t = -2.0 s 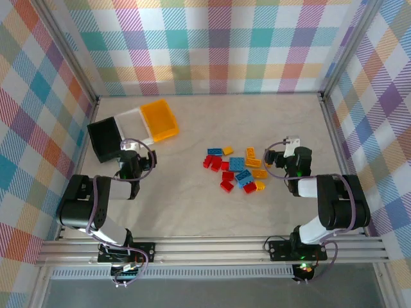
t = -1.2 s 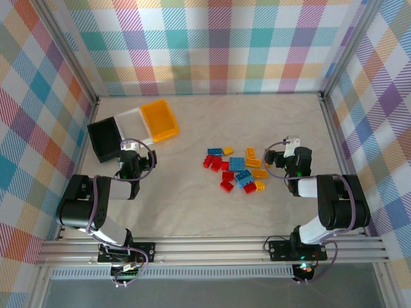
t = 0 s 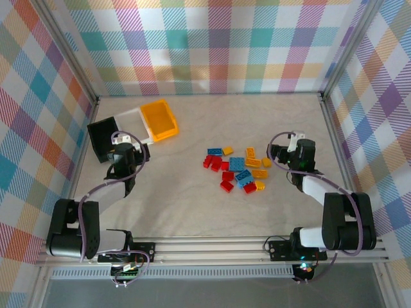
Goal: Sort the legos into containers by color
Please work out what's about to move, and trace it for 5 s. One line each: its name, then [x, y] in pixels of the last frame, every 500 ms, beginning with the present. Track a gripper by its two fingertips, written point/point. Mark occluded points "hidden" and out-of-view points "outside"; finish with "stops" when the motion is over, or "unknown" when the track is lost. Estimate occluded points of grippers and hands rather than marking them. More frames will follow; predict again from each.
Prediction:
black bin: [106, 139] [106, 139] [106, 139] [106, 139] [106, 139] [106, 138] [113, 137] [135, 140] [157, 138] [168, 135] [172, 131]
white bin: [134, 129] [134, 129] [134, 129] [134, 129] [134, 129] [134, 129] [141, 130] [163, 134] [185, 134] [196, 132] [200, 129]
yellow bin: [159, 120] [159, 120] [159, 120] [159, 120] [159, 120] [160, 120] [168, 123] [191, 128] [213, 131] [223, 130] [228, 128]
robot's left gripper: [118, 151]/[141, 146] [111, 145]/[133, 136] [124, 133]/[145, 124] [135, 130]/[154, 123] [142, 126]/[156, 122] [147, 130]/[153, 128] [152, 131]/[157, 130] [180, 137]/[184, 136] [198, 139]/[202, 138] [213, 132]/[217, 131] [215, 129]/[220, 128]
robot's right gripper: [271, 146]/[292, 147] [258, 141]/[279, 141] [234, 155]/[252, 152] [229, 160]/[247, 157] [227, 161]/[245, 158] [226, 162]/[244, 158] [226, 163]/[244, 159] [229, 166]/[247, 162] [233, 169]/[252, 165] [238, 171]/[257, 167] [237, 173]/[256, 170]

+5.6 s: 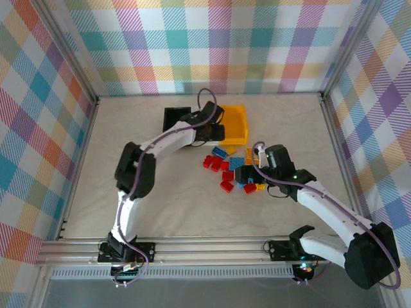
red brick: [208, 161] [208, 161] [208, 161] hidden hidden hidden hidden hidden hidden [184, 134] [184, 134]
red brick: [227, 186] [227, 186] [227, 186] [227, 186] [227, 186] [227, 186] hidden hidden hidden hidden [216, 188]
robot's left gripper: [206, 135]/[220, 134] [192, 165]/[204, 167] [198, 170]/[210, 173] [203, 163]/[211, 166] [202, 166]/[206, 167] [181, 150]/[185, 150] [177, 136]/[181, 136] [175, 136]/[182, 137] [170, 136]/[182, 136] [162, 142]/[175, 141] [159, 148]/[172, 147]
robot's right gripper: [237, 173]/[256, 171] [236, 173]/[254, 171] [237, 176]/[255, 175] [237, 176]/[255, 174] [235, 178]/[253, 178] [218, 190]/[235, 186] [217, 188]/[232, 181] [213, 195]/[227, 187] [215, 192]/[225, 186] [207, 192]/[219, 184] [206, 188]/[214, 182]

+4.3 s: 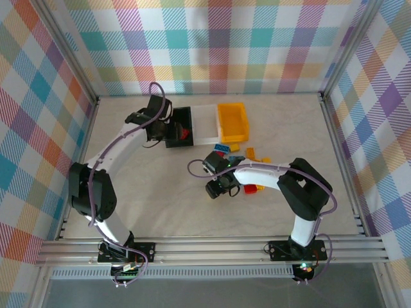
red brick: hidden [216, 188] hidden hidden hidden hidden [186, 126] stops
robot's left gripper: [164, 134]/[177, 133] [160, 143]/[173, 142] [158, 153]/[172, 151] [151, 156]/[166, 153] [141, 166]/[156, 161] [142, 171]/[157, 165] [172, 175]/[187, 173] [211, 168]/[225, 170] [212, 159]/[225, 162] [208, 157]/[218, 159] [190, 171]/[203, 174]
robot's right gripper: [213, 192]/[223, 186] [204, 189]/[214, 180] [208, 192]/[218, 184] [207, 185]/[212, 182] [176, 132]/[181, 129] [175, 128]/[184, 124] [201, 138]/[214, 132] [233, 169]/[251, 165] [231, 169]/[248, 167] [225, 172]/[241, 170] [222, 170]/[238, 168]

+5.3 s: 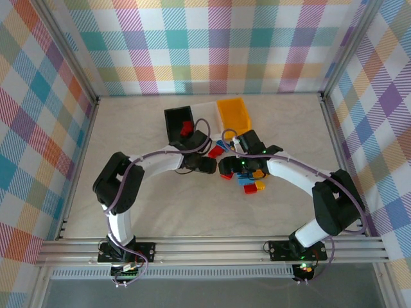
red brick: hidden [207, 167] [203, 164] [199, 161] hidden hidden [184, 119] [184, 119] hidden hidden hidden
robot's left gripper: [198, 165]/[211, 167] [205, 162]/[215, 165] [202, 167]/[210, 168] [197, 160]/[206, 162] [181, 122]/[189, 122] [177, 119]/[189, 120] [168, 132]/[181, 131] [163, 144]/[176, 144] [161, 149]/[174, 148] [152, 157]/[166, 154] [144, 167]/[158, 162]
robot's right gripper: [222, 169]/[238, 167] [223, 169]/[239, 167] [222, 168]/[238, 166] [222, 170]/[238, 168] [222, 170]/[237, 168] [219, 175]/[236, 172] [216, 178]/[233, 175] [218, 177]/[231, 175] [216, 176]/[226, 174] [202, 154]/[212, 153] [176, 126]/[187, 123]

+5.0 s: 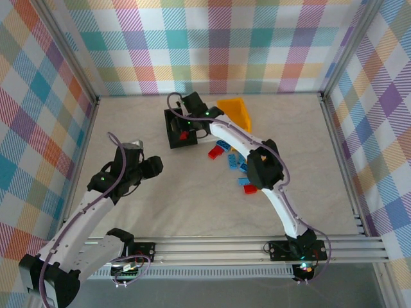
blue brick: [246, 182] [246, 182] [246, 182] [246, 182] [246, 182] [241, 181] [240, 182] [235, 182] [235, 182] [233, 180] [225, 164]
yellow brick: hidden hidden hidden [263, 174] hidden [270, 169] [270, 168] hidden [273, 167] hidden hidden
robot's left gripper: [144, 167]/[158, 162] [153, 174]/[167, 171] [192, 171]/[207, 173] [208, 161]/[222, 164] [209, 169]/[222, 173] [193, 170]/[208, 172] [187, 174]/[202, 176] [185, 174]/[199, 176] [182, 176]/[197, 178] [179, 176]/[194, 177] [177, 175]/[192, 176]
robot's right gripper: [176, 126]/[187, 123] [183, 127]/[197, 123] [246, 162]/[266, 162] [251, 172]/[269, 173] [244, 175]/[261, 176] [234, 178]/[250, 177] [234, 181]/[246, 179] [231, 178]/[239, 177] [225, 179]/[237, 176] [230, 184]/[236, 182] [215, 152]/[221, 151]

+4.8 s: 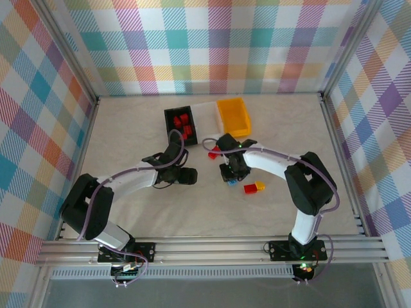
blue brick: hidden hidden [243, 168] [243, 168] [243, 168] [242, 166] [241, 164] [239, 161] [222, 142] [210, 126] [210, 127]
blue brick: [231, 178] [217, 144] [205, 126] stops
robot's left gripper: [178, 176]/[193, 177] [174, 178]/[189, 179] [169, 179]/[184, 179] [170, 178]/[186, 178] [172, 180]/[188, 179] [172, 180]/[187, 180] [173, 182]/[188, 181] [172, 181]/[188, 181] [169, 180]/[184, 180] stops
robot's right gripper: [227, 178]/[233, 176] [206, 126]/[212, 125] [203, 122]/[214, 120] [220, 152]/[234, 147] [235, 167]/[248, 163] [235, 171]/[247, 167] [239, 173]/[245, 171] [230, 155]/[236, 154] [206, 116]/[212, 116] [199, 116]/[211, 115] [210, 120]/[224, 118]

